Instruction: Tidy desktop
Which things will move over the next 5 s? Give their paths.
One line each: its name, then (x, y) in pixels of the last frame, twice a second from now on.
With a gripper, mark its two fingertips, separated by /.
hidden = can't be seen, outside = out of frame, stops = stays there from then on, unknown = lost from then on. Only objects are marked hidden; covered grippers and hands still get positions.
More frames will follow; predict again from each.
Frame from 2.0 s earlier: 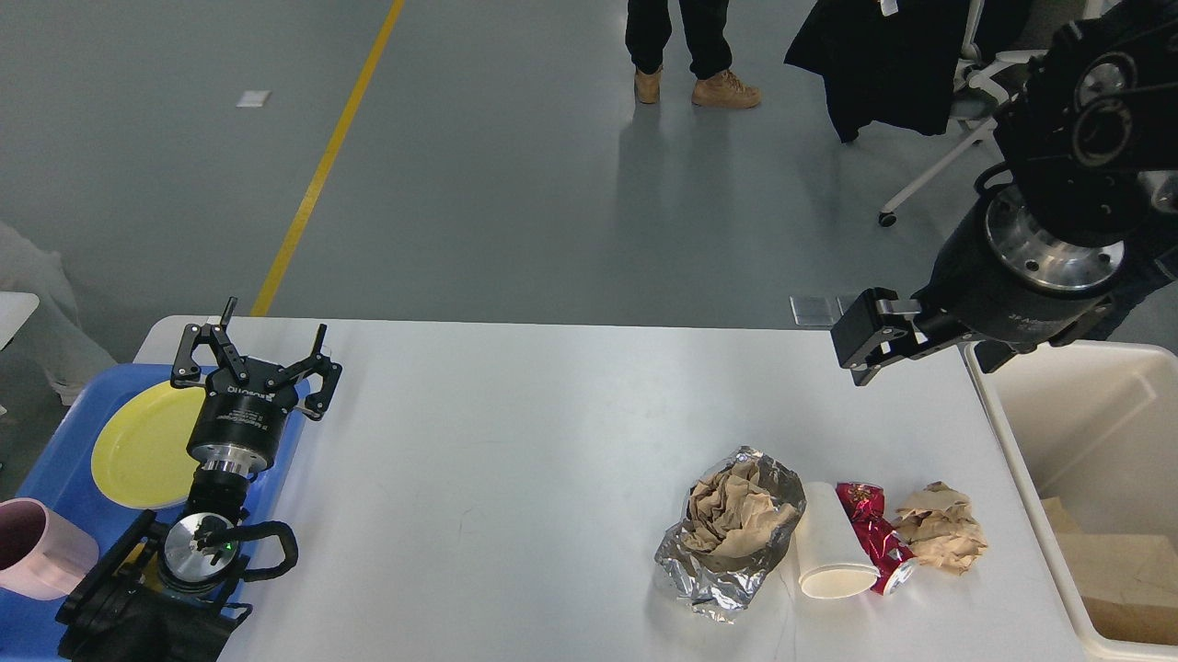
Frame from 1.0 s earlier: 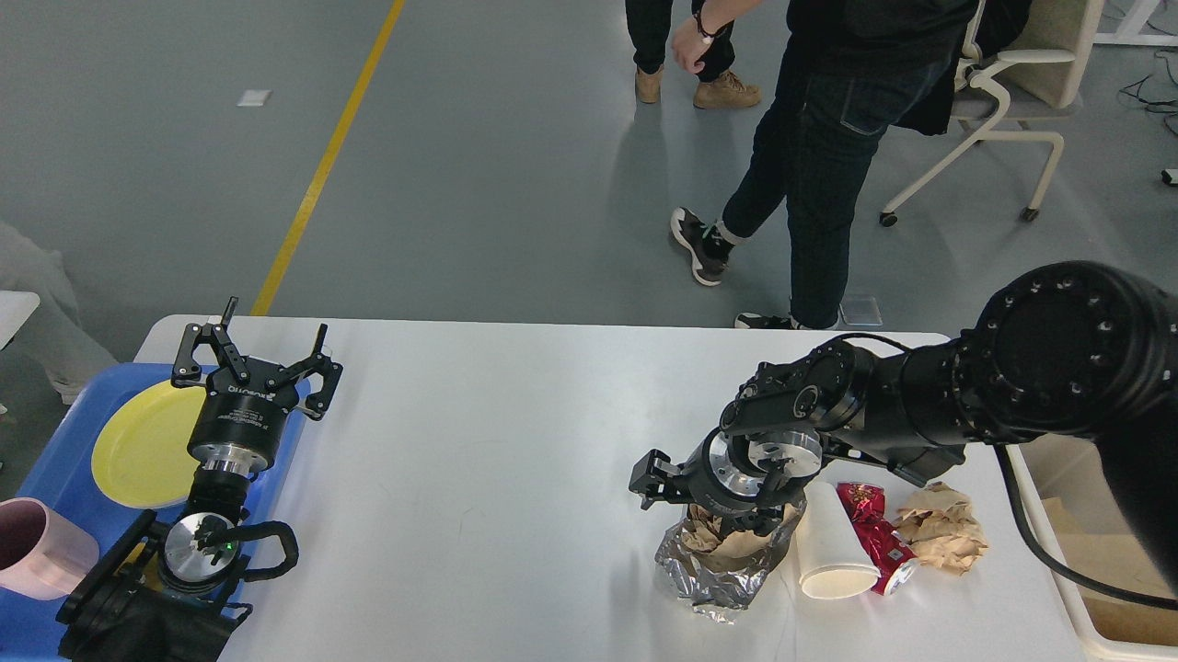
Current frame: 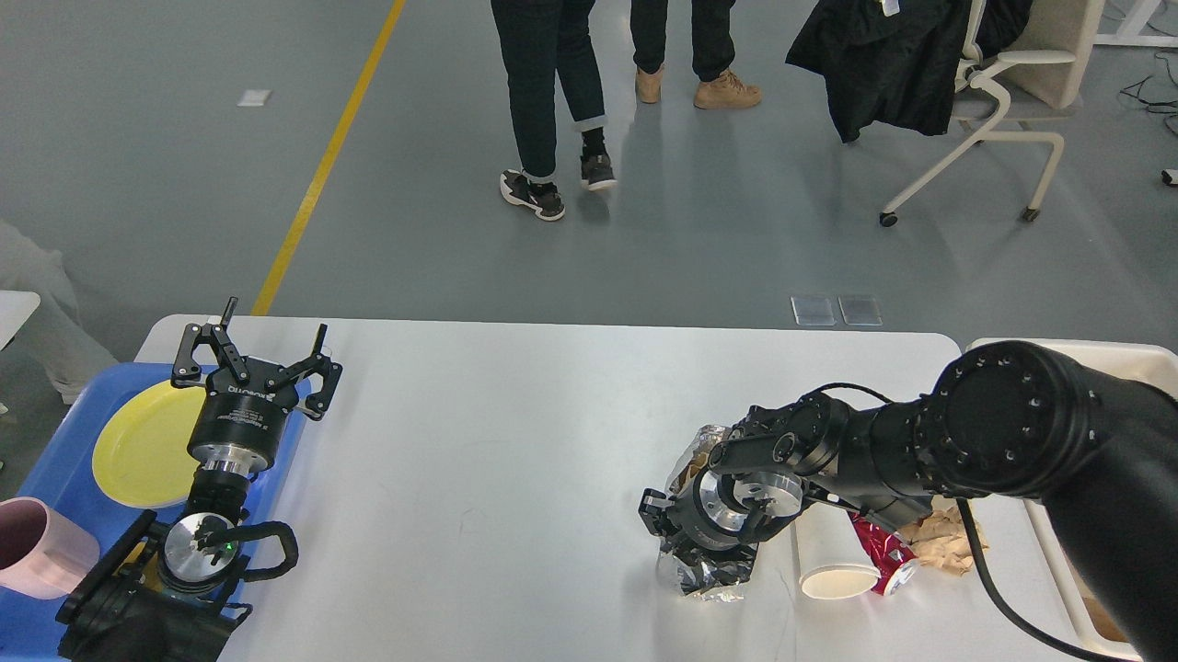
crumpled foil with brown paper: (718, 511) (725, 511) (753, 457) (880, 412) (1008, 368) (1156, 402) (1161, 486) (1151, 518) (1147, 516) (1139, 508) (1072, 482)
robot's right gripper: (672, 547)/(672, 547) (677, 548)/(677, 548) (696, 498)/(696, 498) (833, 417)/(833, 417) (902, 402)/(902, 402) (1172, 419)/(1172, 419) (1165, 522)/(1165, 522) (1102, 576)/(1102, 576) (1107, 572)/(1107, 572) (1123, 558)/(1125, 559) (1118, 491)/outside

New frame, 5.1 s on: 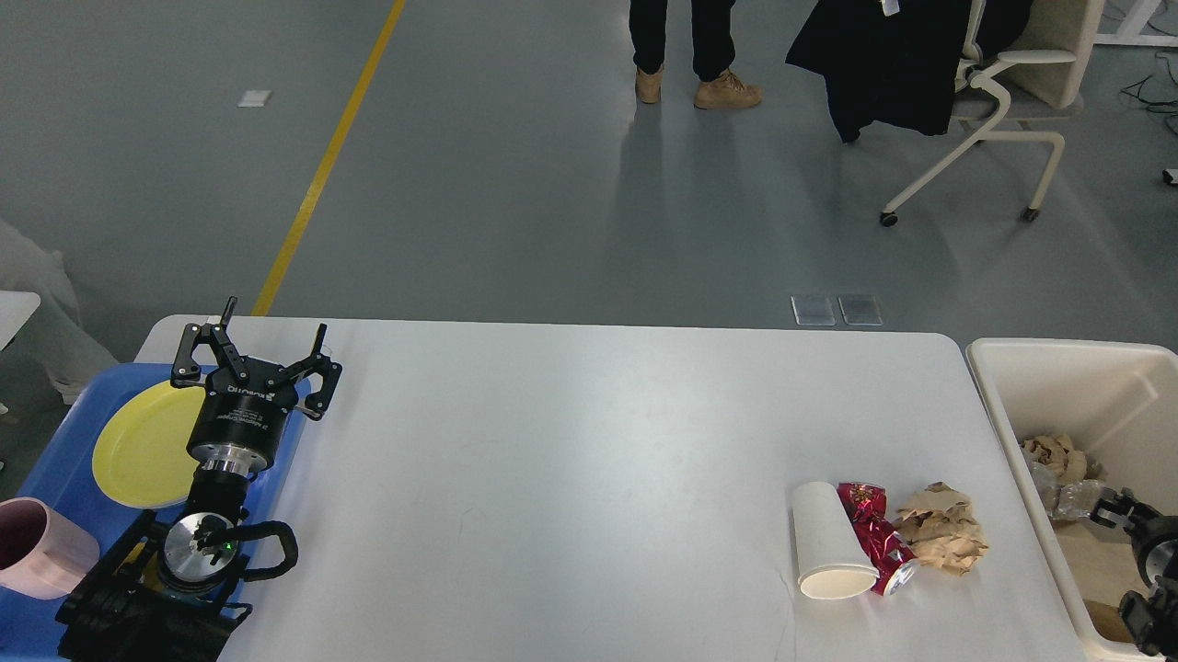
white paper cup: (830, 542) (830, 542) (831, 543) (833, 544) (830, 542) (830, 542) (831, 545) (834, 552) (832, 563) (837, 572) (847, 577)
robot's right gripper: (1118, 490)/outside (1113, 462)/outside (1078, 427)/(1175, 440) (1018, 402)/(1130, 376) (885, 392)/(993, 380) (793, 487)/(883, 474) (751, 533)/(825, 524) (757, 554)/(830, 547) (758, 565)/(823, 559) (811, 573)/(811, 573) (802, 567)/(802, 567)

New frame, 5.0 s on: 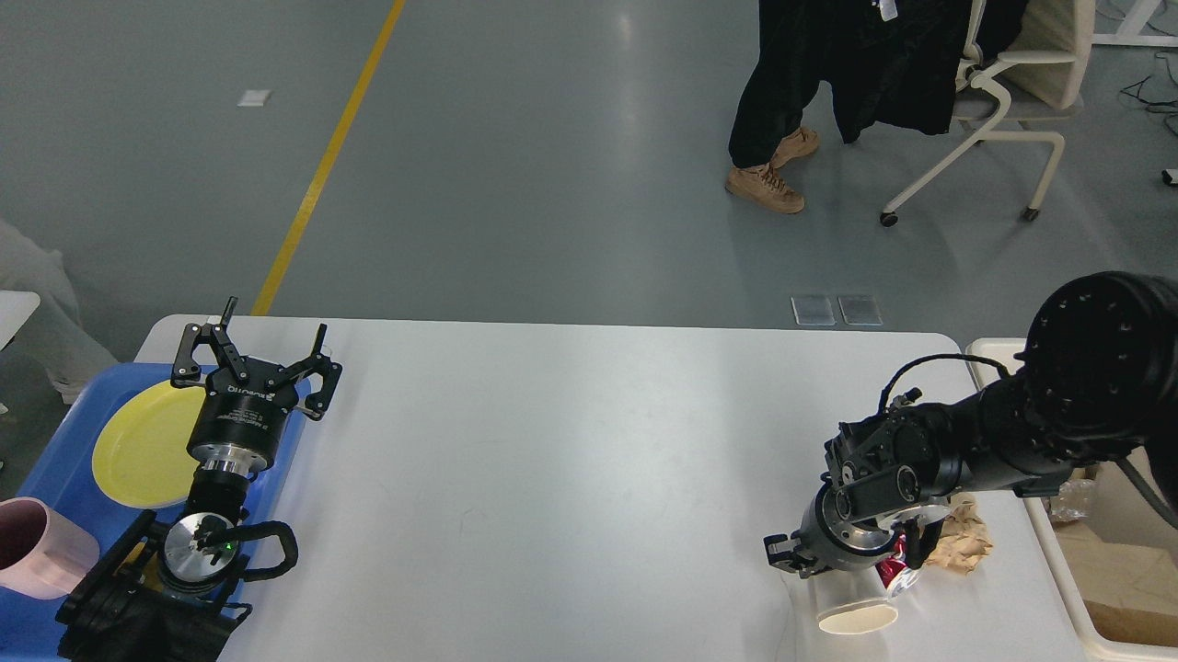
robot's right gripper: (802, 567)/(802, 567) (802, 568)/(802, 568) (836, 535)/(836, 535) (882, 401)/(995, 384) (960, 373)/(1088, 359) (938, 443)/(1045, 438) (813, 528)/(895, 532) (800, 574)/(876, 577) (795, 586)/(869, 588) (817, 593)/(821, 593) (822, 591)/(822, 591)

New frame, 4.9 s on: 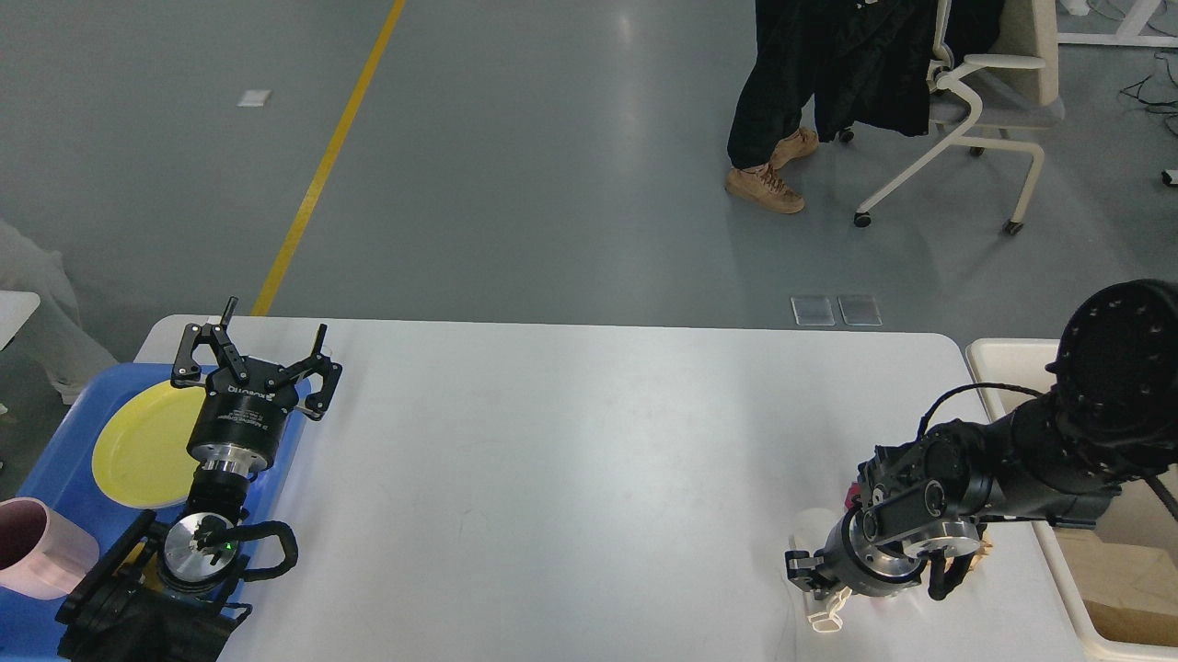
white paper cup: (821, 570) (859, 545) (971, 427) (1067, 395) (1169, 497) (1159, 534) (1143, 561) (1143, 554) (1113, 568) (1095, 576) (1101, 580)
robot's right gripper: (822, 592)/(822, 592) (843, 571)/(843, 571) (965, 441)/(965, 441) (1068, 397)/(1068, 397) outside (1148, 568)/(1148, 568) (1090, 576)/(1160, 610) (1091, 560)/(1176, 601) (1105, 546)/outside (1158, 464)/outside (1042, 400)/(1159, 374)

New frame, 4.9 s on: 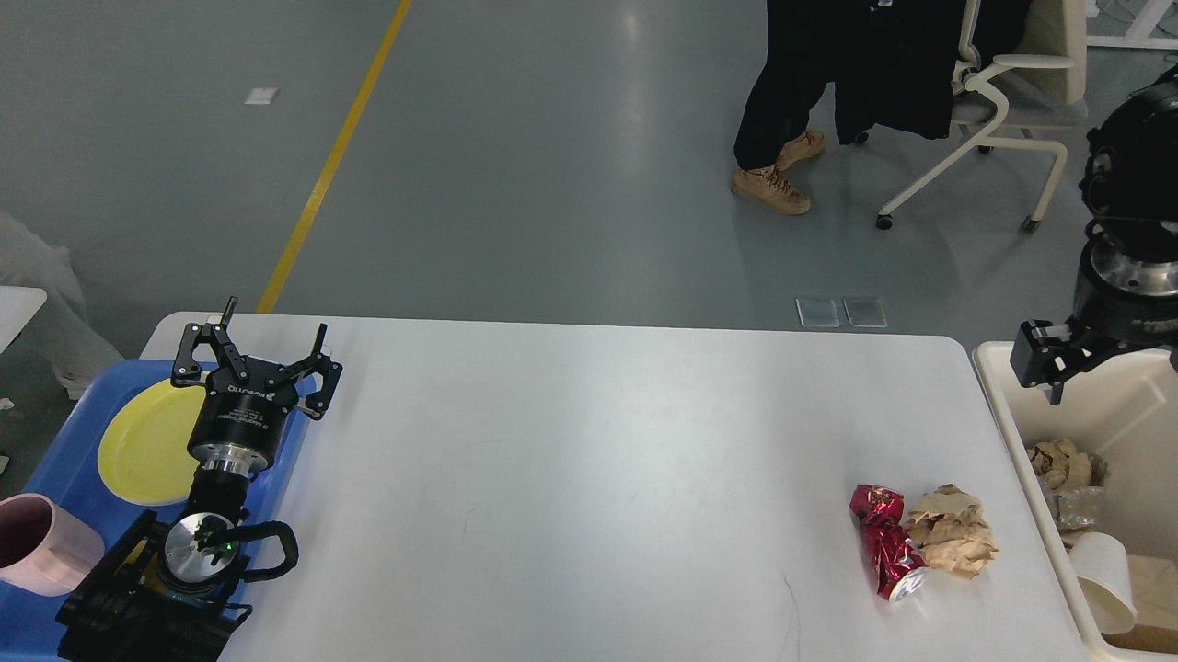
crumpled brown paper ball: (952, 531) (946, 528) (946, 528) (946, 528) (949, 528) (944, 520) (945, 513) (963, 512) (998, 491) (1043, 442) (1115, 410)
robot's right gripper: (1061, 399)/(1176, 376) (946, 401)/(1068, 390) (972, 417)/(1090, 407) (911, 485)/(997, 490) (920, 516)/(1001, 527) (912, 526)/(968, 536) (943, 531)/(943, 531) (948, 536)/(948, 536) (1022, 491)/(1022, 491) (1039, 436)/(1039, 436) outside

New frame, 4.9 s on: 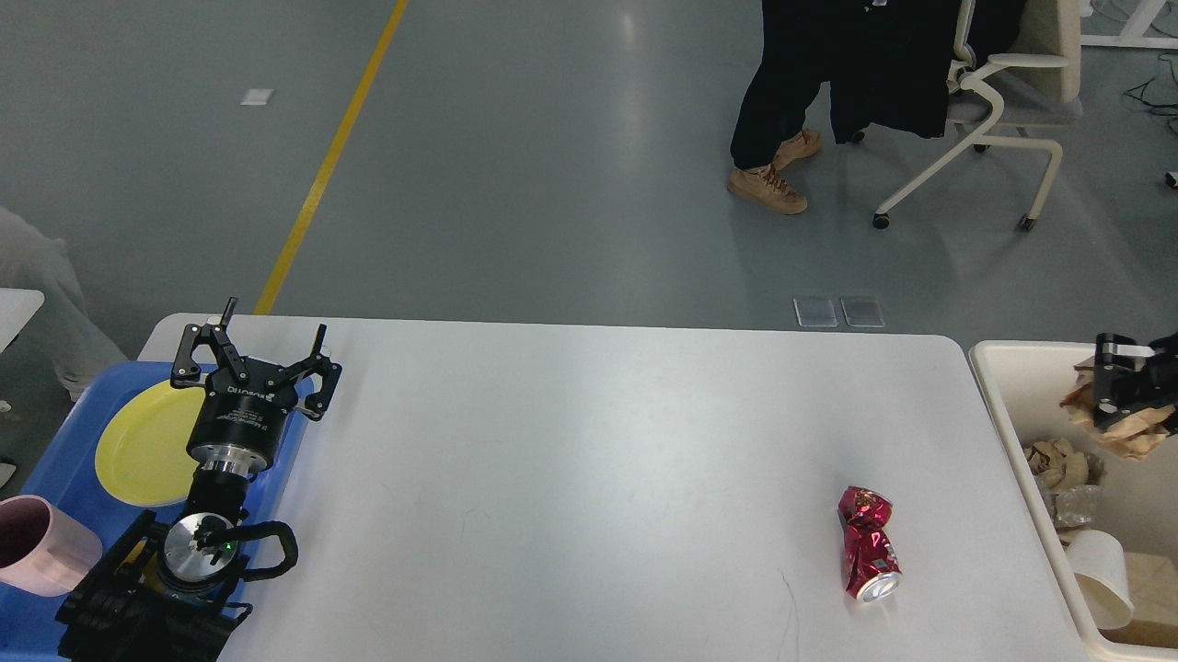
crumpled brown paper ball: (1115, 410) hidden (1145, 555) (1148, 538) (1140, 539) stops
robot's right gripper: (1120, 427)/(1120, 427) outside (1141, 583)/(1141, 583) (1107, 558)/outside (1116, 532)/outside (1168, 504)/outside (1112, 403)/outside (931, 382)/(1048, 364) (927, 374)/(1041, 364) (834, 464)/(920, 463) (820, 523)/(898, 524)

